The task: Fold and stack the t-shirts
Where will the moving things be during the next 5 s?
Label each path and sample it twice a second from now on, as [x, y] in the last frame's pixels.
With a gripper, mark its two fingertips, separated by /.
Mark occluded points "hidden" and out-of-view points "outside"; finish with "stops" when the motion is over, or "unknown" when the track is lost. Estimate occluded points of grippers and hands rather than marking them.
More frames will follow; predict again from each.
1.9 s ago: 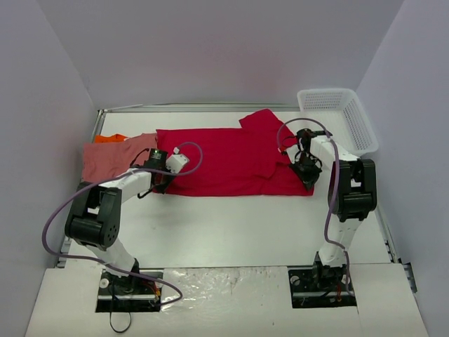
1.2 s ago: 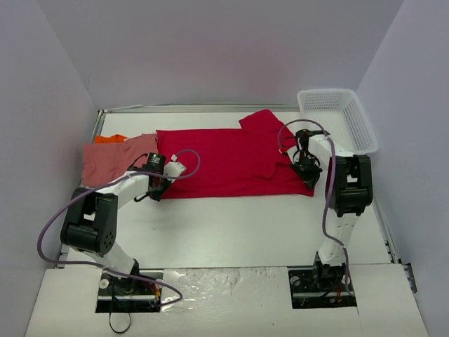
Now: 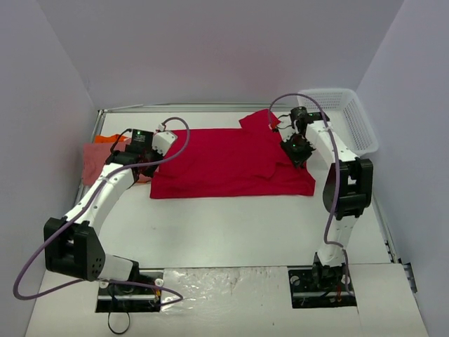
left gripper: [144, 174]/[152, 178] [137, 176]/[145, 179] [135, 177]/[144, 180] [135, 178]/[143, 181] [133, 180]/[142, 183] [133, 180]/[141, 183] [141, 182]/[149, 185] [151, 192]/[159, 195] [154, 191]/[162, 195] [156, 190]/[164, 194] [157, 193]/[163, 196]
right gripper: [296, 168]/[305, 164] [282, 175]/[290, 171] [276, 178]/[281, 175] [271, 174]/[274, 173] [263, 163]/[267, 162] [264, 161]/[271, 157] [295, 166]/[303, 162] [299, 176]/[306, 172] [299, 178]/[306, 174] [298, 184]/[304, 182] [300, 188]/[304, 187]

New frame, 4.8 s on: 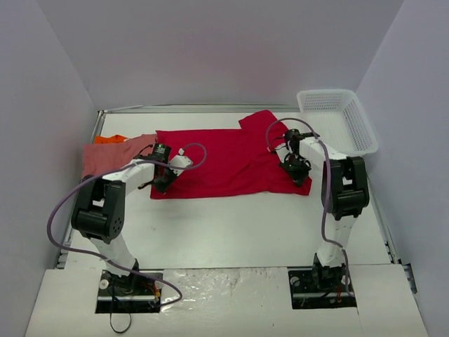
red t-shirt: [234, 159] [235, 160] [238, 163] [240, 165] [240, 166] [240, 166] [238, 167] [237, 172] [237, 177] [237, 180] [237, 180]
left gripper: [157, 190]/[165, 194] [157, 197]/[161, 199] [154, 203]/[157, 204] [150, 200]/[155, 202] [155, 195]/[161, 199] [158, 194]/[165, 198] [157, 198]/[161, 201] [155, 203]/[158, 205] [153, 200]/[156, 203] [149, 188]/[155, 191] [152, 161]/[160, 164]
right gripper: [298, 187]/[302, 185] [302, 189]/[305, 188] [306, 196]/[309, 194] [308, 201]/[311, 199] [308, 201]/[311, 200] [308, 201]/[311, 200] [308, 202]/[311, 201] [310, 206]/[313, 205] [309, 206]/[312, 204] [303, 194]/[308, 191] [298, 174]/[305, 170]

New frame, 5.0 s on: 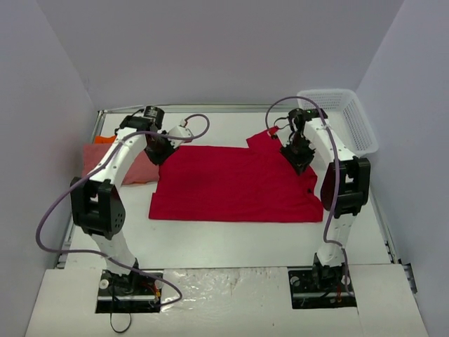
left gripper: [152, 161]/[159, 165] [158, 150]/[165, 153] [159, 143]/[166, 145] [155, 144]/[162, 147] [157, 147]/[164, 150] [160, 147]/[167, 150] [161, 148]/[165, 150] [159, 150]/[161, 151] [163, 151]/[165, 153] [166, 152]/[169, 154] [166, 153]/[169, 154]
right gripper: [299, 175]/[306, 170] [293, 170]/[300, 166] [289, 167]/[296, 163] [290, 168]/[297, 164] [290, 170]/[296, 167] [290, 170]/[296, 167] [292, 169]/[297, 166] [294, 160]/[302, 156] [289, 149]/[297, 145] [283, 140]/[291, 136] [276, 136]/[284, 133]

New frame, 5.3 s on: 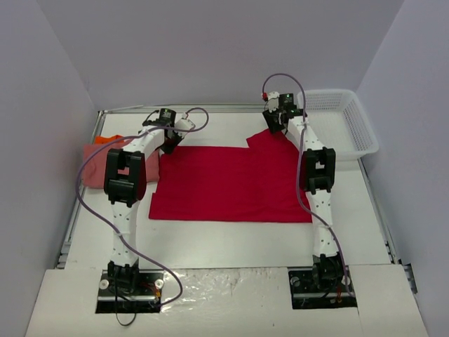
left gripper: [166, 153]/[169, 154] [166, 154]/[169, 155] [166, 154]/[169, 155] [166, 152]/[169, 154] [164, 143]/[167, 145] [163, 146]/[166, 147] [161, 147]/[164, 148] [160, 150]/[162, 152] [157, 156]/[160, 157] [155, 162]/[158, 163] [154, 165]/[156, 167]
right gripper: [272, 134]/[279, 131] [273, 133]/[280, 131] [276, 132]/[280, 131] [278, 133]/[281, 132] [279, 135]/[282, 135] [281, 131]/[284, 131] [284, 131]/[286, 130] [288, 130]/[291, 130] [290, 136]/[292, 136] [291, 142]/[294, 141] [293, 150]/[296, 149]

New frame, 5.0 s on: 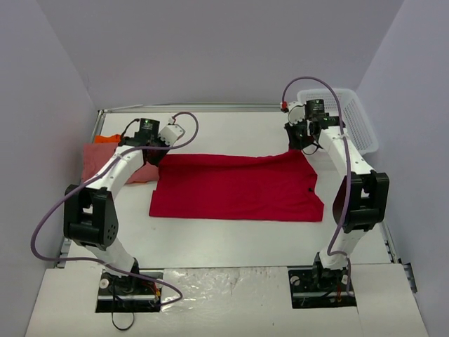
left gripper: [154, 165]/[156, 166] [154, 169]/[156, 170] [154, 172]/[156, 174] [153, 175]/[156, 177] [153, 178]/[156, 180] [153, 183]/[156, 184] [152, 188]/[155, 189] [152, 191]/[155, 192] [153, 192]/[157, 193] [149, 181]/[154, 184] [149, 177]/[156, 180]
right gripper: [293, 150]/[296, 149] [295, 157]/[297, 156] [295, 164]/[298, 164] [296, 169]/[298, 169] [296, 173]/[299, 172] [295, 179]/[298, 179] [293, 188]/[296, 187] [290, 195]/[293, 194] [288, 199]/[292, 198] [288, 199]/[294, 196] [285, 185]/[294, 181]

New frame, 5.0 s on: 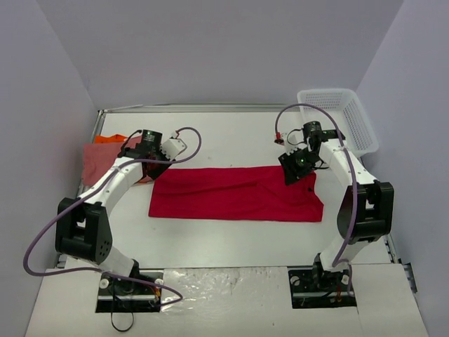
left gripper: [149, 177]/[155, 180] [158, 176]/[166, 180] [160, 177]/[168, 182] [160, 177]/[168, 182] [159, 176]/[168, 181] [159, 176]/[167, 180] [159, 176]/[167, 180] [159, 176]/[167, 180] [160, 177]/[168, 182] [162, 181]/[170, 185] [164, 183]/[171, 187]
right gripper: [286, 185]/[295, 182] [274, 180]/[282, 176] [271, 181]/[279, 177] [272, 181]/[276, 179] [273, 179]/[276, 177] [270, 184]/[273, 182] [266, 192]/[269, 190] [261, 200]/[265, 199] [266, 200]/[271, 197] [278, 196]/[284, 192] [289, 193]/[295, 189]

